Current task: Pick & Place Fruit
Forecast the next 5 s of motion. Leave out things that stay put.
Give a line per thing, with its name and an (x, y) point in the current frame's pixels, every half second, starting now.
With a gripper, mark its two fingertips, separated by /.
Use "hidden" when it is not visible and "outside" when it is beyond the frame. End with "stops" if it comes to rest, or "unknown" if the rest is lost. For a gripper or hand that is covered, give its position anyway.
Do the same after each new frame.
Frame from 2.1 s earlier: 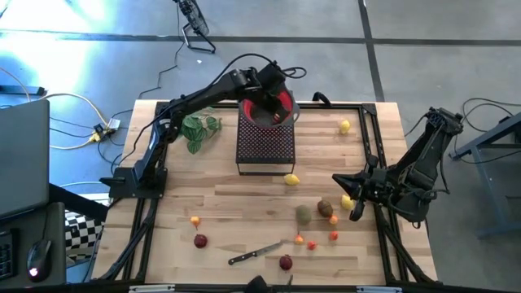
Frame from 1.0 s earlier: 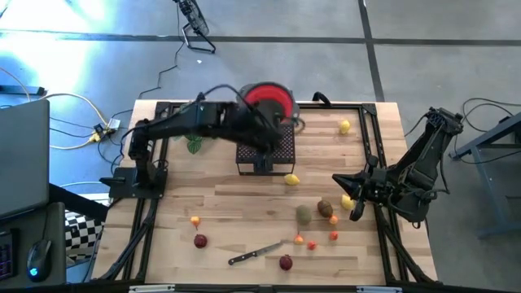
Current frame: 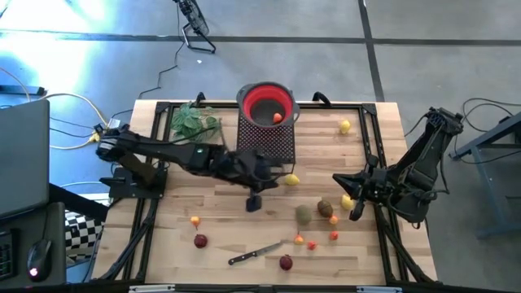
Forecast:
robot's left gripper: (278, 186)/(278, 186) (236, 176)/(236, 176) (215, 182)/(215, 182) (202, 195)/(202, 195) (189, 210)/(189, 210) (194, 233)/(194, 233) (194, 247)/(194, 247) (195, 247)/(195, 247) (195, 247)/(195, 247) (192, 246)/(198, 249) (187, 244)/(202, 251)

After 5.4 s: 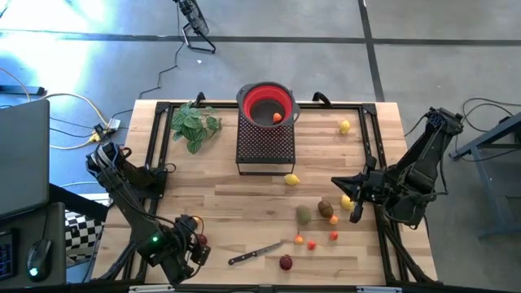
robot's left gripper: (186, 242)/(201, 249) (187, 242)/(202, 250) (188, 243)/(202, 250) (189, 242)/(203, 249) (197, 238)/(211, 245) (204, 231)/(216, 239) (203, 231)/(216, 240) (202, 232)/(215, 241) (201, 233)/(212, 244) stops

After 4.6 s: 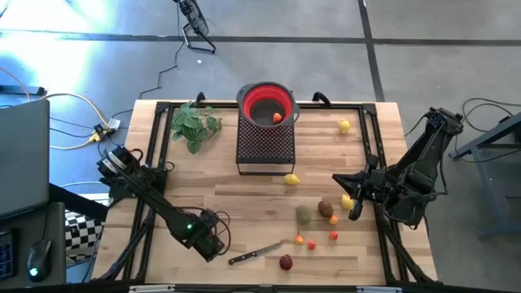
dark red round fruit: hidden hidden hidden hidden hidden (224, 234) (238, 225) (258, 203) (277, 173) (279, 138) (274, 109)
robot's left gripper: (200, 233)/(212, 243) (201, 234)/(213, 244) (203, 235)/(211, 243) (203, 236)/(212, 243) (209, 236)/(217, 243) (220, 234)/(228, 242) (235, 227)/(242, 235) (256, 205)/(263, 214) (273, 171)/(280, 180) (279, 137)/(286, 146) (270, 110)/(278, 118)
robot's right gripper: (333, 176)/(333, 176) (333, 176)/(333, 176) (333, 176)/(333, 176) (333, 176)/(333, 176) (333, 176)/(333, 176) (333, 176)/(333, 176) (333, 176)/(333, 176) (333, 176)/(333, 176) (333, 176)/(333, 176) (333, 176)/(333, 176) (338, 165)/(338, 165)

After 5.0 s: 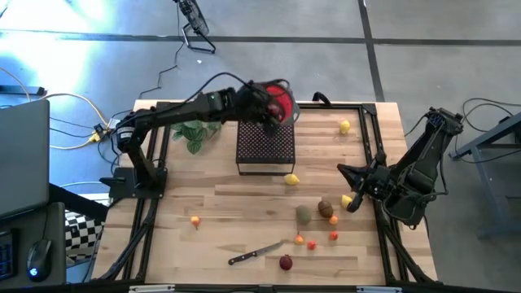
dark red round fruit: (274, 109) (262, 95) (267, 102) (271, 104) (273, 105) (273, 104) (274, 106) (275, 107) stops
robot's left gripper: (270, 110)/(278, 118) (260, 95)/(268, 102) (264, 101)/(272, 107) (269, 102)/(276, 108) (269, 104)/(276, 111) (271, 103)/(279, 109) (271, 102)/(280, 111) (277, 93)/(284, 101) (281, 104)/(284, 112) (264, 137)/(265, 145) (263, 167)/(262, 176)
robot's right gripper: (338, 165)/(338, 165) (338, 157)/(338, 157) (327, 158)/(327, 158) (324, 160)/(324, 160) (324, 161)/(324, 161) stops

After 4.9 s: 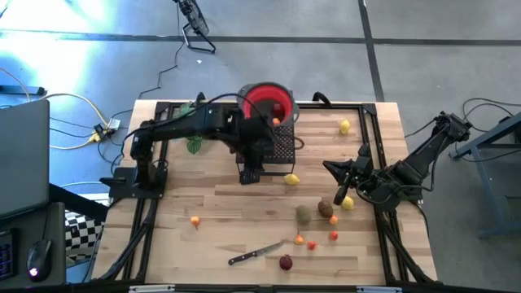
robot's left gripper: (263, 162)/(263, 171) (259, 194)/(259, 205) (248, 221)/(249, 232) (239, 238)/(241, 250) (242, 243)/(244, 254) (243, 247)/(246, 257) (245, 251)/(248, 261) (245, 251)/(248, 261) stops
robot's right gripper: (323, 163)/(323, 163) (319, 174)/(319, 174) (318, 182)/(318, 182) stops

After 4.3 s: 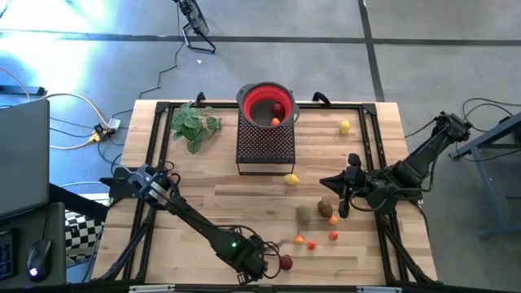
black-handled knife: (256, 253) (256, 253) (256, 253) (256, 253) (256, 252) (255, 248) (253, 241) (251, 222) (254, 190) (258, 164) (262, 153)
robot's left gripper: (242, 253)/(245, 262) (243, 255)/(245, 264) (243, 254)/(245, 260) (243, 255)/(245, 259) (243, 255)/(244, 259) (240, 251)/(241, 255) (238, 247)/(239, 251) (234, 226)/(235, 230) (242, 191)/(243, 195) (244, 162)/(245, 166) (250, 151)/(250, 155)
robot's right gripper: (320, 181)/(320, 181) (320, 181)/(320, 181) (320, 181)/(320, 181) (320, 181)/(320, 181) (320, 181)/(320, 181) (320, 181)/(320, 181) (320, 181)/(320, 181) (320, 180)/(320, 180) (320, 176)/(320, 176) (321, 171)/(321, 171) (322, 170)/(322, 170)

